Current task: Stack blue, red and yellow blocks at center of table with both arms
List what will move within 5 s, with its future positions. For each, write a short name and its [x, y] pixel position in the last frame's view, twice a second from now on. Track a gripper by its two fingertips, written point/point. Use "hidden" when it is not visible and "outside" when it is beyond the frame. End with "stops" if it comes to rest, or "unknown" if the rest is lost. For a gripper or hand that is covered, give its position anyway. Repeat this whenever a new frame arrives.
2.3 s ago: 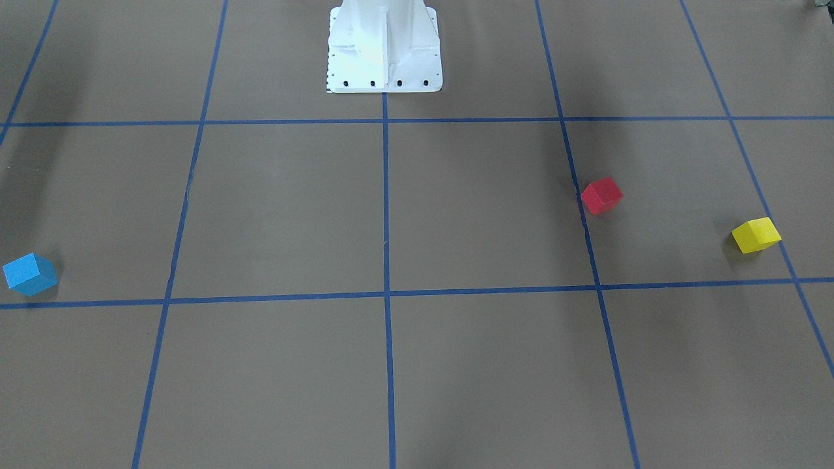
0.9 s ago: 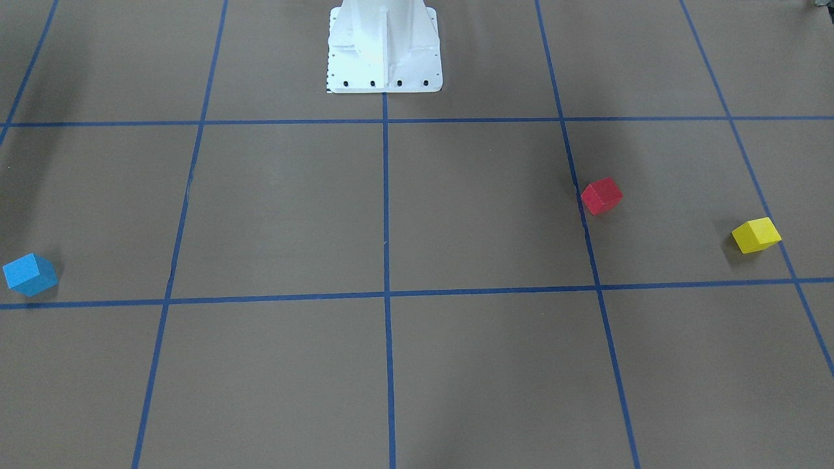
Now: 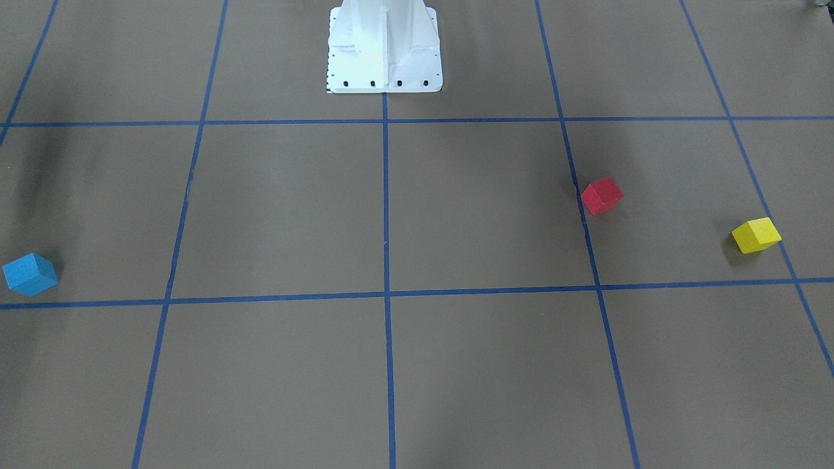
blue block: [30, 275] [30, 275] [31, 275] [42, 277] [69, 282] [153, 288] [243, 265] [333, 242] [383, 231] stops
robot's left gripper: outside outside outside outside outside outside outside outside outside outside outside/[820, 172]
robot's right gripper: outside [22, 251]/outside [47, 252]/outside [65, 258]/[19, 277] [73, 277]/[44, 290] [181, 285]/[152, 293] [330, 260]/[303, 260] [396, 227]/[369, 226] [399, 231]/[371, 231] [407, 237]/[359, 236] [303, 280]/[246, 282]

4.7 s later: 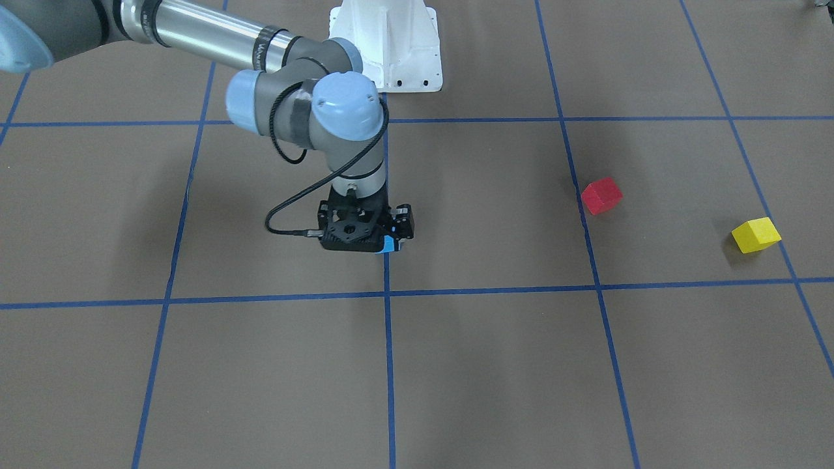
red block: [602, 195] [602, 195] [602, 195] [602, 195] [602, 195] [602, 195] [583, 192] [562, 187] [531, 186] [457, 201] [402, 213]
robot's left gripper: outside [821, 199]/[768, 176] [682, 200]/[635, 192] [645, 191]/[602, 192] [633, 189]/[591, 192] [624, 190]/[583, 193] [614, 191]/[582, 194] [597, 182]/[571, 181] [521, 183]/[492, 181] [434, 202]/[405, 199] [397, 218]/[369, 216]
robot's right gripper: [383, 256]/[332, 255] [208, 295]/[145, 301] outside outside outside outside outside outside outside outside outside

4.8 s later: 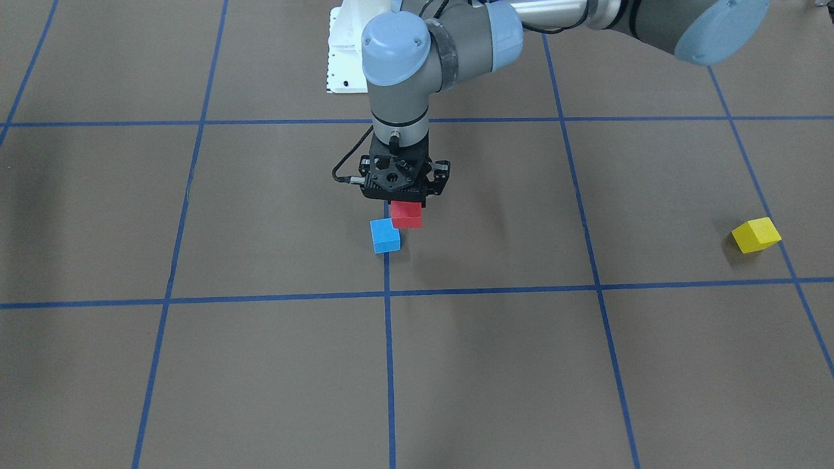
red block: [407, 211] [390, 217] [380, 221] stops
robot's left gripper: [402, 215]/[374, 213] [395, 217]/[368, 215] [395, 214]/[367, 214] [402, 213]/[358, 213] [427, 203]/[377, 197] [583, 202]/[532, 185] [734, 199]/[680, 187] [792, 197]/[740, 191] [815, 205]/[766, 205] [811, 215]/[768, 221] [810, 232]/[770, 240]

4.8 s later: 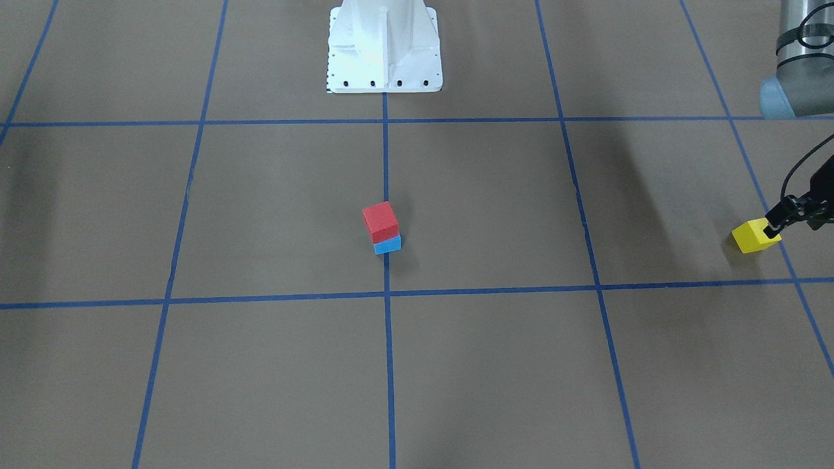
yellow block: [756, 236] [756, 236] [756, 236] [756, 236] [756, 236] [714, 246] [670, 256] [546, 224] [468, 207] [416, 199] [379, 196]
robot's left gripper: [811, 227]/[770, 234] [806, 236]/[767, 244] [788, 235]/[749, 241] [783, 235]/[744, 240] [770, 237]/[738, 240] [745, 244]/[722, 244] [691, 261]/[665, 260] [564, 230]/[533, 229] [426, 185]/[395, 188] [392, 185]/[363, 190] [394, 199]/[366, 205]

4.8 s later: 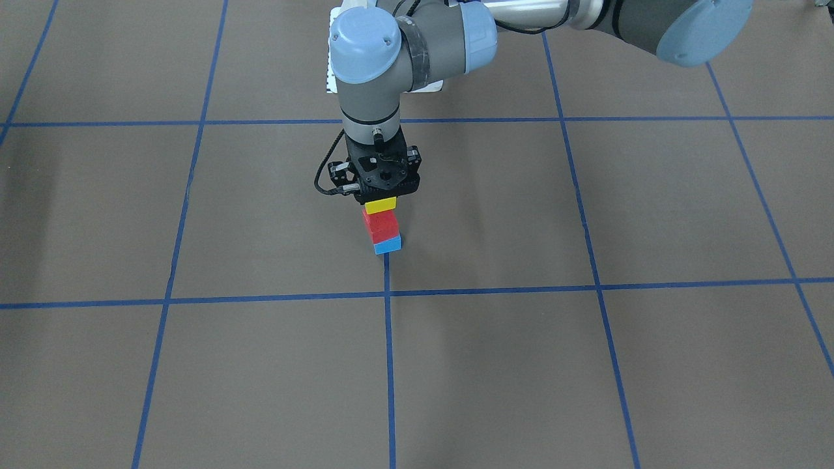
robot's left gripper: [393, 196]/[364, 202] [395, 207]/[367, 213] [394, 210]/[366, 216] [395, 211]/[367, 216] [406, 207]/[357, 215] [437, 202]/[383, 206] [642, 191]/[580, 179] outside/[811, 170] outside outside outside

